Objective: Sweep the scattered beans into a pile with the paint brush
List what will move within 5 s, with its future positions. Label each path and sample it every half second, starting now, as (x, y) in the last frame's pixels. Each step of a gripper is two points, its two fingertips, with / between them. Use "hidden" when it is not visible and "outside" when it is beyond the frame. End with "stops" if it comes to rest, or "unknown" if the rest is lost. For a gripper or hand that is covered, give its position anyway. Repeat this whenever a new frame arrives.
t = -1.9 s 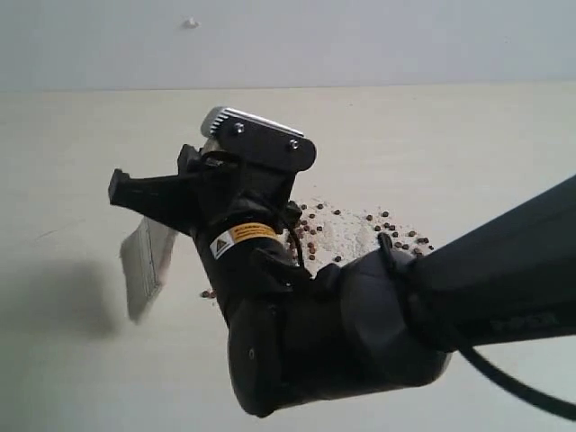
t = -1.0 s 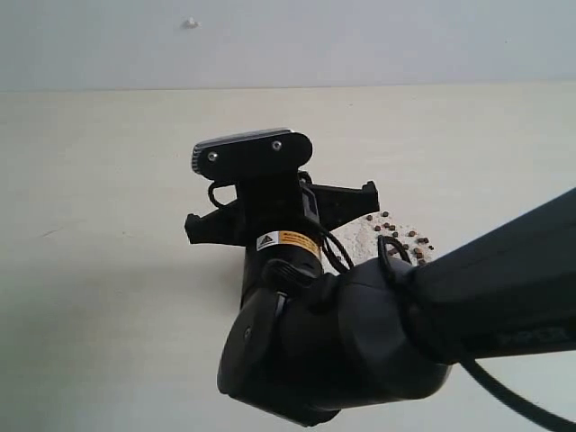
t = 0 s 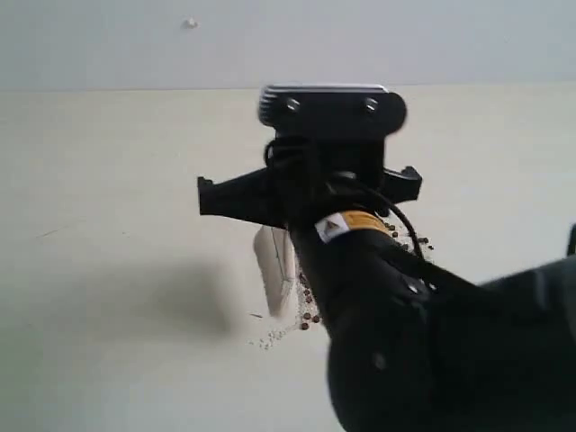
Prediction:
wide paint brush: (288, 239) (321, 252) (354, 265) (426, 245) (513, 212) (560, 212) (510, 193) (455, 200) (419, 199) (416, 184) (445, 198)
brown beans and white grains: (354, 266) (354, 265) (354, 264) (354, 264) (354, 264) (354, 264) (354, 264) (351, 264) (345, 266) stops
robot's right gripper: (274, 134)/(286, 134) (316, 212)/(326, 212) (364, 195)/(375, 193) (369, 140)/(381, 139) (534, 111)/(547, 111) (564, 91)/(574, 90) (505, 99)/(516, 99) (451, 126)/(460, 126) (427, 136)/(434, 138) (422, 123)/(430, 125) (471, 80)/(480, 81)

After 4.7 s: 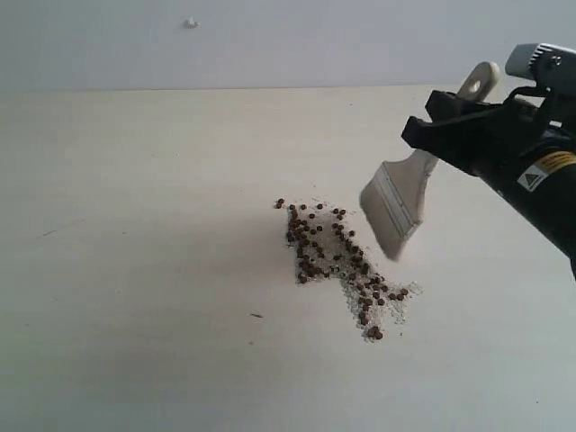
wide paint brush: (415, 178) (464, 212) (491, 241) (441, 247) (414, 236) (398, 176) (383, 117) (342, 132) (302, 146) (285, 163) (304, 182)
robot's right gripper: (429, 98)/(438, 99) (510, 111)/(520, 111) (509, 155)/(519, 156) (429, 165)/(437, 167) (431, 161)/(439, 163) (476, 87)/(484, 90) (433, 34)/(439, 40) (331, 37)/(339, 43) (315, 69)/(322, 75) (341, 104)/(348, 110) (351, 124)/(358, 129)

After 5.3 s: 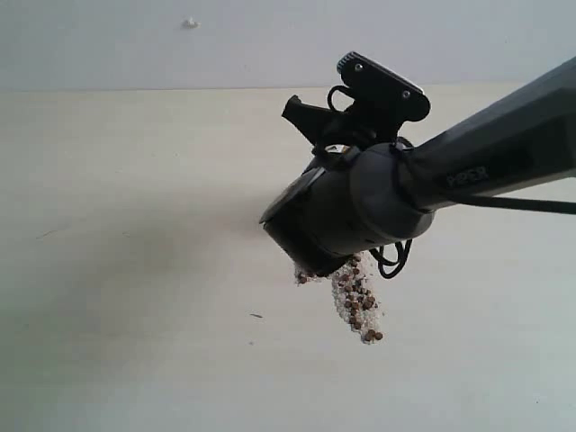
wide paint brush: (315, 191) (330, 175) (355, 127) (399, 133) (439, 201) (448, 222) (448, 222) (447, 216) (479, 197) (464, 239) (423, 296)
robot's right gripper: (369, 114)/(376, 119) (387, 112)/(395, 117) (383, 14)/(393, 19) outside (404, 136)/(405, 130) (407, 137)/(409, 133) (407, 137)/(409, 133) (406, 131)/(409, 127) (435, 131)/(437, 123) (437, 180)/(439, 173) (364, 255)/(363, 246)

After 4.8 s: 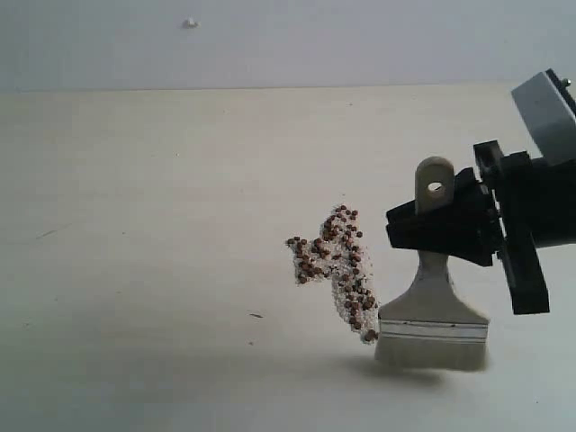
wide paint brush: (433, 288) (408, 308) (394, 305) (396, 269) (393, 251) (377, 262) (357, 274) stops
brown beans and white grains: (338, 271) (338, 270) (338, 267) (338, 260) stops
robot's right gripper: (386, 233)/(386, 224) (352, 281)/(350, 271) (337, 253)/(335, 243) (329, 217)/(328, 209) (340, 199)/(339, 191) (305, 228)/(304, 220) (294, 243)/(293, 234) (294, 244)/(293, 234) (294, 244)/(293, 234) (294, 243)/(292, 234) (292, 239)/(291, 230)

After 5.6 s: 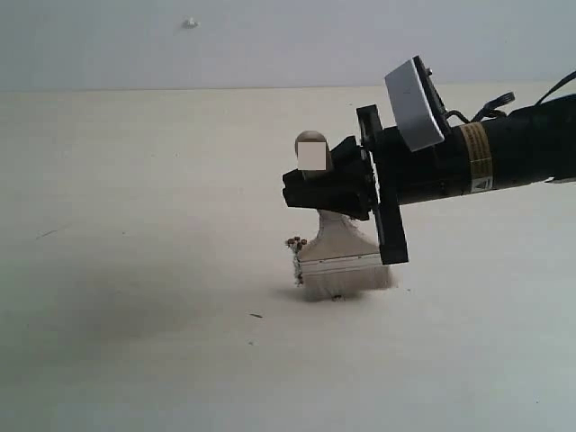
wide paint brush: (338, 234) (341, 185) (338, 139) (348, 171) (370, 122) (371, 114) (368, 131) (365, 154) (360, 173) (355, 175) (350, 151)
robot's right gripper: (282, 196)/(282, 187) (286, 140)/(287, 132) (292, 62)/(295, 55) (294, 87)/(296, 82) (323, 52)/(327, 45) (355, 38)/(358, 34) (340, 69)/(343, 65) (334, 96)/(336, 94) (312, 115)/(314, 114) (314, 124)/(315, 124) (314, 92)/(315, 90)

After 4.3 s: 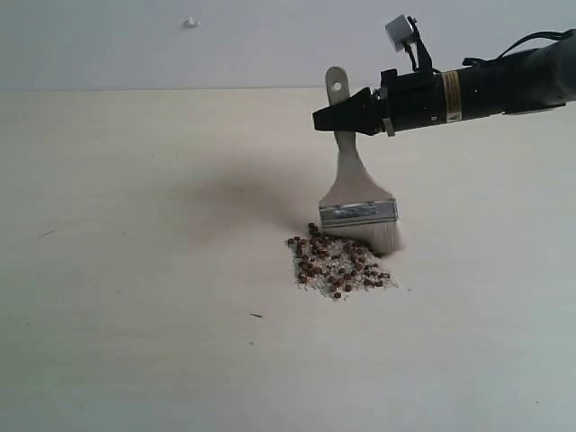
wide paint brush: (356, 185) (352, 161) (347, 137) (339, 163) (338, 165) (339, 140) (379, 132) (438, 170) (460, 210) (439, 222) (410, 225)
robot's right gripper: (313, 122)/(315, 122) (314, 103)/(316, 102) (310, 76)/(312, 73) (297, 102)/(299, 101) (297, 103)/(299, 102) (297, 66)/(299, 65) (340, 48)/(345, 47) (460, 96)/(468, 97) (473, 123)/(483, 123) (439, 143)/(447, 144) (418, 143)/(426, 145)

